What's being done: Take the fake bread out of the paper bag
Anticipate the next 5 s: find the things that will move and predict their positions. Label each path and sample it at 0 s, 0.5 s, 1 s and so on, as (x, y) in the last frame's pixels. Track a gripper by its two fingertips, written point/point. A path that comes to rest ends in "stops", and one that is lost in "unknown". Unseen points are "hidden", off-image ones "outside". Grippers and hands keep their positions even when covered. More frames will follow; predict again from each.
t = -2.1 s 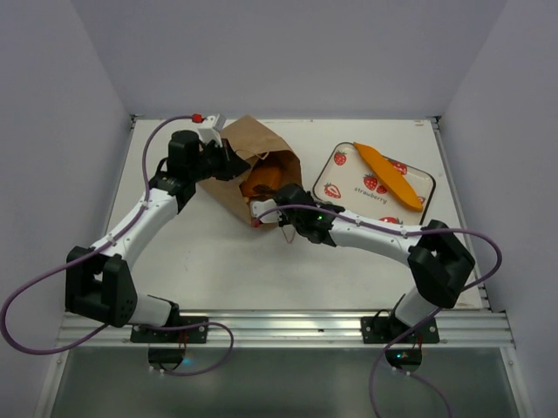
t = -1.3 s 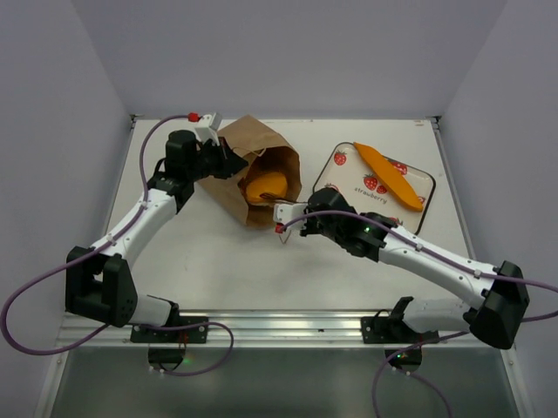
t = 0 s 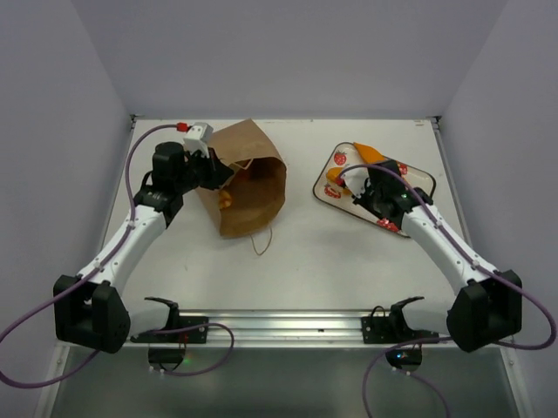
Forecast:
round flat orange bread: (345, 179) (343, 166) (343, 168) (343, 174) stops
robot's left gripper: (232, 171)/(232, 171) (229, 187)/(229, 187) (228, 190)/(229, 190) (229, 190)/(229, 190) (232, 177)/(232, 177) (238, 174)/(238, 174) (239, 167)/(239, 167) (239, 166)/(239, 166) (240, 166)/(240, 166) (240, 166)/(240, 166) (234, 157)/(234, 157)
robot's right gripper: (377, 206)/(379, 202) (367, 196)/(376, 185) (364, 195)/(375, 183) (361, 194)/(372, 181) (352, 201)/(361, 188) (329, 223)/(333, 208) (293, 214)/(294, 200) (276, 199)/(276, 185) (267, 192)/(266, 180) (265, 191)/(264, 185) (288, 198)/(289, 191)

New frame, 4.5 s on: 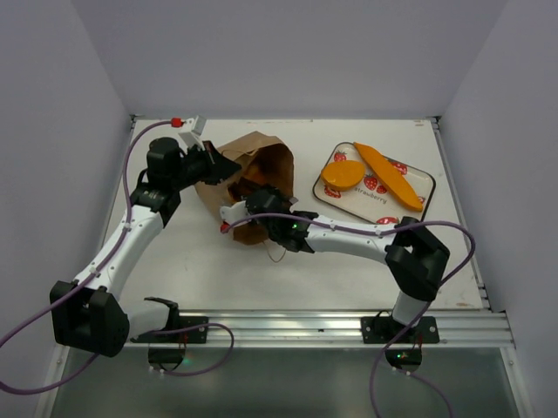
brown paper bag: (246, 185) (243, 177) (239, 169) (235, 166) (231, 174) (229, 184) stops
ridged ring bread: hidden hidden hidden (289, 177) (338, 158) (372, 158) (373, 157) (365, 157) (359, 164) stops
braided bread stick: hidden hidden hidden hidden (215, 186) (211, 196) stops
robot's left gripper: (240, 165)/(240, 165) (233, 156)/(233, 156) (231, 153)/(231, 153) (229, 146)/(229, 146) (224, 162)/(224, 162) (223, 186)/(223, 186) stops
robot's right gripper: (266, 191)/(266, 185) (291, 200)/(292, 193) (318, 211)/(319, 203) (336, 207)/(338, 200) (377, 194)/(382, 188) (405, 197)/(411, 193) (401, 187)/(408, 183) (384, 188)/(389, 183) (379, 202)/(391, 190) (373, 200)/(386, 187) (366, 205)/(375, 194)

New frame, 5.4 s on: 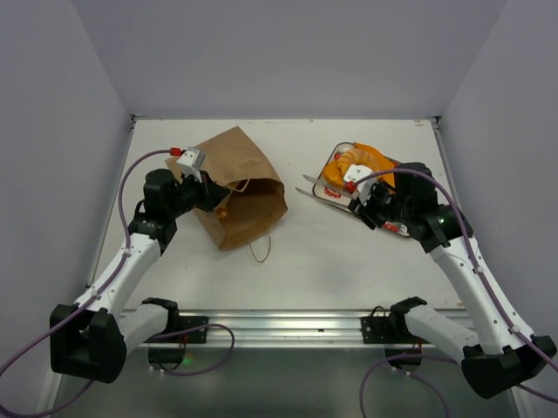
brown paper bag: (232, 187) (238, 189) (238, 191) (239, 191) (239, 190) (240, 189) (239, 179) (239, 169) (238, 166) (237, 158) (235, 152)
braided bread stick: (214, 199) (220, 201) (219, 205) (220, 205) (221, 204) (224, 204) (245, 209) (265, 213) (270, 201) (275, 191) (302, 170)
robot's left gripper: (228, 189)/(229, 190) (231, 181)/(231, 181) (230, 185)/(230, 185) (231, 186)/(232, 186) (231, 186)/(231, 186) (229, 186)/(229, 186) (228, 171)/(229, 171) (231, 167)/(232, 167) (230, 164)/(231, 164) (231, 150)/(231, 150) (229, 143)/(229, 143)
robot's right gripper: (352, 212)/(359, 201) (306, 238)/(306, 225) (275, 233)/(274, 220) (264, 231)/(262, 219) (265, 226)/(264, 219) (283, 227)/(283, 219) (318, 242)/(317, 235) (327, 237)/(327, 229) (331, 230)/(332, 223) (341, 226)/(343, 218) (359, 217)/(362, 209)

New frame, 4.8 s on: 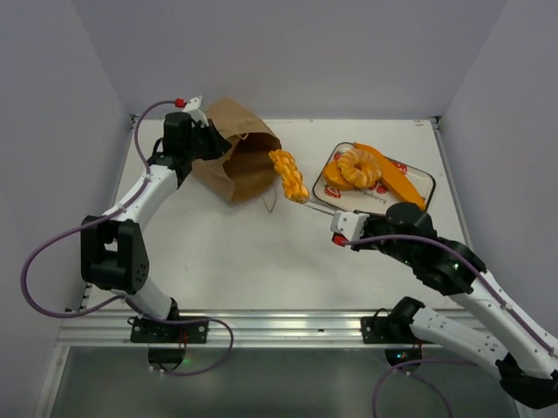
brown paper bag: (235, 152) (235, 152) (232, 168) (230, 177) (229, 182) (230, 182) (230, 183) (236, 186) (244, 188) (247, 191) (248, 192)
ridged ring bread: (359, 168) (359, 168) (359, 168) (361, 170) (364, 176) (366, 181) stops
braided bread stick: (289, 176) (331, 158) (370, 159) (384, 175) (392, 186) stops
robot's left gripper: (230, 145)/(230, 145) (229, 145)/(229, 145) (224, 164)/(225, 164) (224, 182)/(224, 182) (225, 190)/(226, 190) (225, 189)/(225, 189) (226, 190)/(226, 190) (228, 182)/(229, 182) (243, 183)/(243, 183) stops
robot's right gripper: (353, 221)/(355, 213) (378, 209)/(382, 202) (400, 209)/(405, 204) (408, 226)/(412, 221) (401, 240)/(405, 233) (398, 240)/(406, 227) (389, 229)/(397, 217) (343, 234)/(346, 221) (290, 218)/(292, 206) (278, 204)/(279, 190) (276, 205)/(276, 190)

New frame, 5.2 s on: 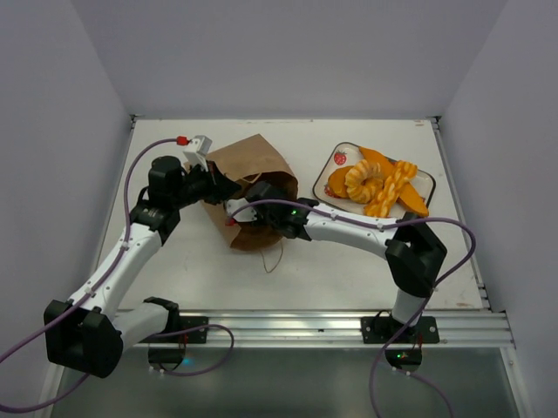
brown paper bag: (248, 192) (248, 189) (248, 186) (250, 179) (244, 171) (242, 173) (236, 181) (234, 185) stops
sugared round bun: hidden hidden (248, 198) (263, 215) (293, 193) (347, 167) (391, 158) (406, 166) (404, 174) stops
robot's left gripper: (240, 186)/(241, 186) (238, 185)/(238, 186) (240, 184)/(240, 184) (239, 177)/(240, 177) (236, 166)/(236, 166) (233, 167)/(233, 167) (229, 189)/(230, 189) stops
robot's right gripper: (275, 205)/(274, 191) (274, 200)/(274, 195) (290, 212)/(291, 207) (315, 231)/(315, 225) (349, 220)/(351, 214) (386, 209)/(390, 204) (417, 200)/(422, 196) (417, 214)/(421, 209) (410, 219)/(420, 209) (405, 216)/(416, 207) (400, 214)/(411, 204)

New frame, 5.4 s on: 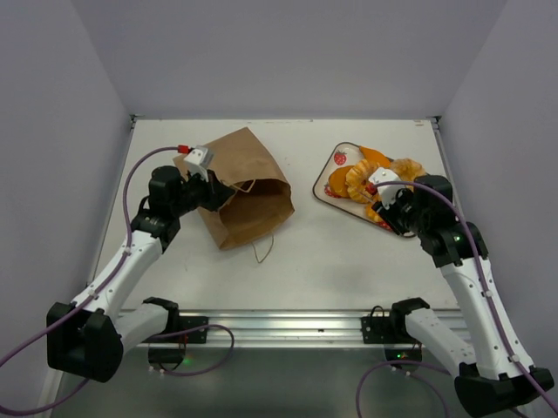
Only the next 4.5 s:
brown paper bag: (239, 187) (247, 192) (255, 197) (267, 198) (276, 197) (276, 197) (275, 197) (274, 197) (267, 197) (261, 196)
robot's left gripper: (233, 190)/(234, 190) (235, 190)/(236, 190) (234, 186)/(234, 186) (260, 190)/(260, 190) (266, 192)/(267, 192) (267, 194)/(267, 194) (265, 196)/(265, 196) (264, 199)/(264, 199) (259, 198)/(259, 198) (259, 192)/(259, 192)
robot's right gripper: (386, 214)/(396, 204) (343, 232)/(347, 220) (323, 247)/(324, 235) (310, 233)/(313, 221) (299, 230)/(305, 220) (296, 231)/(304, 221) (287, 233)/(297, 222) (285, 232)/(295, 221) (286, 230)/(294, 219) (290, 239)/(296, 227)

